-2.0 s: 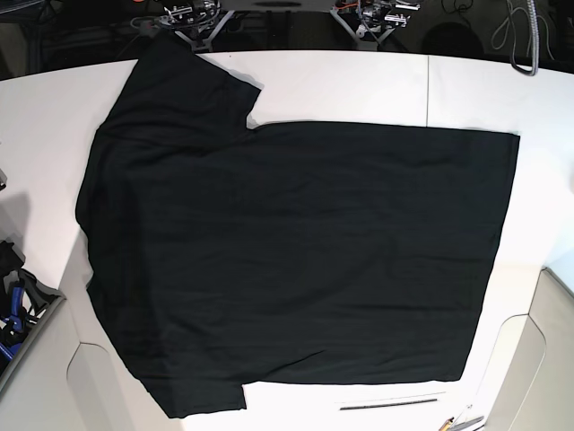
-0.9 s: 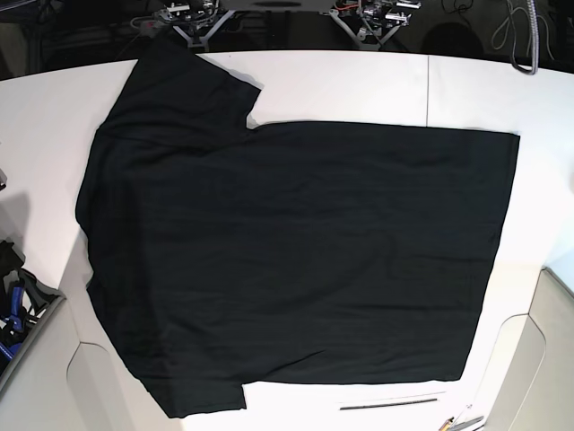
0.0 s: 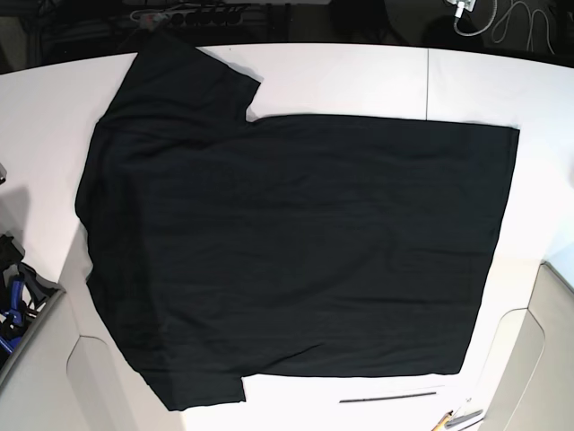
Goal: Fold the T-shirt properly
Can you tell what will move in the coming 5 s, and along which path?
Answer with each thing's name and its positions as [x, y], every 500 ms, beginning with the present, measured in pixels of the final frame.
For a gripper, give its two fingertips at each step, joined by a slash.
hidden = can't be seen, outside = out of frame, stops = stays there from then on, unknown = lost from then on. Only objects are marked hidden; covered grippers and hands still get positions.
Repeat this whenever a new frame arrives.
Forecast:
black T-shirt: [280, 233] [280, 234] [280, 235] [280, 235] [280, 235] [281, 235] [282, 235] [281, 235] [279, 226] [276, 208] [275, 203]
robot's left gripper: outside [427, 41]/[426, 41] [445, 88]/[444, 88] [453, 111]/[436, 99] [454, 112]/[436, 99] [507, 140]/[480, 130] [519, 147]/[501, 152] [509, 144]/[493, 149] [518, 148]/[518, 148] [535, 119]/[535, 119] [541, 148]/[540, 148]
robot's right gripper: outside [99, 48]/[99, 48] [47, 102]/[47, 102] [55, 146]/[38, 130] [111, 152]/[97, 137] [118, 141]/[117, 140] [118, 141]/[117, 140] [118, 141]/[117, 140] [88, 137]/[86, 136] [80, 112]/[78, 111] [79, 144]/[77, 143]

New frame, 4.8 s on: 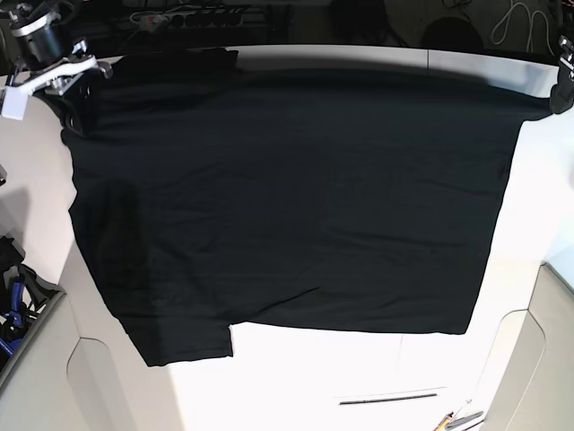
black T-shirt: [276, 198] [274, 210] [271, 221] [269, 232] [269, 231] [268, 231] [269, 231] [274, 239] stops
robot's left gripper: [554, 115]/[553, 115] [510, 184]/[510, 184] [516, 201]/[515, 201] [519, 204]/[516, 205] [527, 201]/[513, 201] [531, 203]/[518, 203] [531, 203]/[517, 203] [531, 203]/[517, 203] [531, 203]/[517, 203] [529, 225]/[520, 224] [453, 181]/[452, 181]
robot's right gripper: [75, 124]/[73, 124] [84, 171]/[82, 170] [90, 193]/[88, 192] [91, 194]/[86, 191] [91, 163]/[68, 155] [109, 129]/[92, 119] [121, 122]/[121, 121] [153, 212]/[153, 212] [167, 272]/[145, 271] [164, 253]/[154, 253] [114, 205]/[114, 205]

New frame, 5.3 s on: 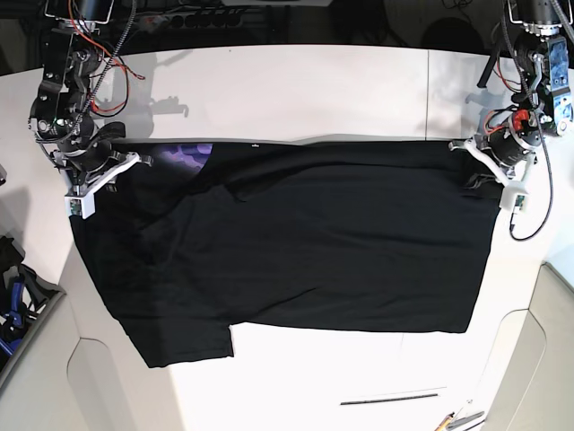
black T-shirt: [277, 242] [295, 215] [290, 176] [287, 173] [286, 171] [286, 171] [286, 171] [286, 171] [286, 171] [286, 172] [289, 175]
robot's left gripper: [448, 167]/[447, 167] [476, 127]/[475, 126] [476, 98]/[475, 98] [494, 111]/[493, 111] [512, 131]/[499, 126] [512, 131]/[499, 126] [514, 147]/[500, 142] [506, 214]/[488, 208] [506, 293]/[487, 294] [484, 270]/[466, 275] [482, 300]/[481, 301]
robot's right gripper: [117, 182]/[116, 182] [126, 157]/[126, 157] [113, 107]/[113, 107] [97, 181]/[97, 181] [64, 239]/[40, 238] [111, 240]/[94, 235] [118, 233]/[117, 233] [118, 233]/[117, 233] [118, 234]/[117, 234] [118, 234]/[117, 233] [114, 265]/[113, 265]

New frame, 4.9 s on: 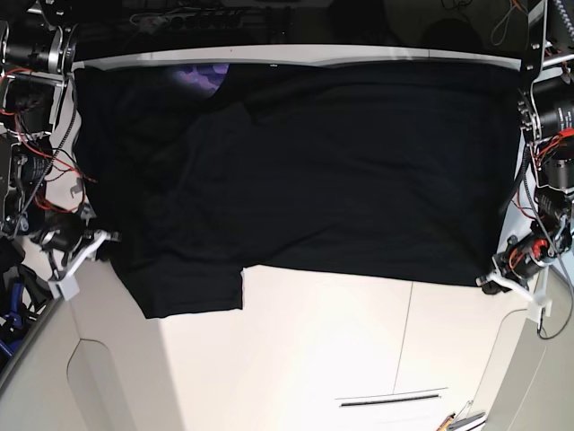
black T-shirt: [288, 175] [295, 175] [301, 155] [301, 138] [299, 134] [299, 134] [299, 133] [302, 132] stops
robot's left gripper: [479, 292]/[478, 292] [510, 271]/[509, 272] [515, 242]/[515, 242] [515, 207]/[514, 207] [518, 198]/[510, 201] [519, 202]/[510, 205] stops
robot's right gripper: [116, 251]/[115, 251] [122, 258]/[121, 258] [107, 226]/[106, 226] [78, 174]/[76, 174] [87, 181]/[67, 184] [116, 206]/[97, 206] [141, 221]/[140, 221] [189, 178]/[188, 179] [190, 146]/[189, 147] [216, 137]/[203, 146] [208, 161]/[205, 163]

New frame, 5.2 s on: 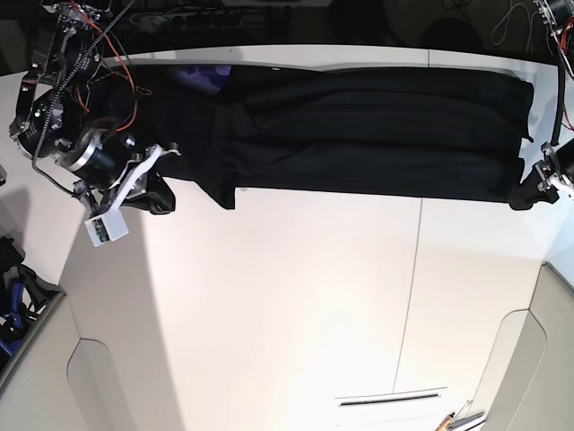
black T-shirt: [304, 129] [304, 129] [304, 129] [304, 129] [304, 129] [304, 129] [295, 130] [281, 130] [265, 130] [245, 128] [246, 128]
robot's left gripper: [518, 203]/[509, 206] [512, 202]/[503, 205] [549, 187]/[539, 193] [531, 150]/[521, 158] [523, 151]/[513, 158] [507, 158]/[495, 164] [504, 162]/[503, 163] [494, 183]/[493, 183] [393, 176]/[391, 175] [304, 150]/[302, 149] [306, 164]/[290, 149]
robot's right gripper: [163, 203]/[162, 203] [205, 167]/[204, 167] [228, 153]/[228, 153] [220, 159]/[220, 159] [221, 160]/[221, 160] [221, 162]/[221, 162] [218, 168]/[218, 169] [104, 191]/[103, 191] [36, 165]/[35, 165] [38, 160]/[38, 160] [42, 162]/[42, 162]

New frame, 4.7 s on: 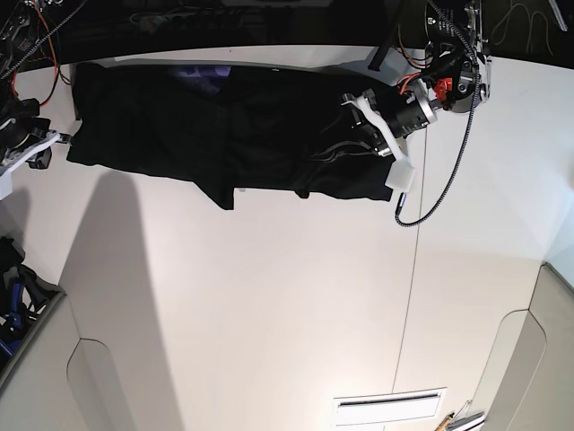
robot's left gripper: [303, 150]/[301, 149] [350, 188]/[328, 166] [396, 141]/[374, 122] [366, 128]/[355, 117] [335, 102]/[333, 100] [275, 74]/[272, 68] [283, 88]/[271, 63] [292, 97]/[278, 72] [291, 98]/[277, 72] [290, 99]/[277, 73] [290, 109]/[276, 83]
robot's right gripper: [39, 160]/[39, 160] [42, 162]/[42, 162] [42, 163]/[42, 162] [42, 163]/[42, 162] [42, 163]/[42, 162] [42, 163]/[42, 163] [56, 145]/[37, 142] [84, 126]/[66, 119] [65, 133]/[41, 131] [55, 146]/[23, 143] [107, 154]/[78, 152]

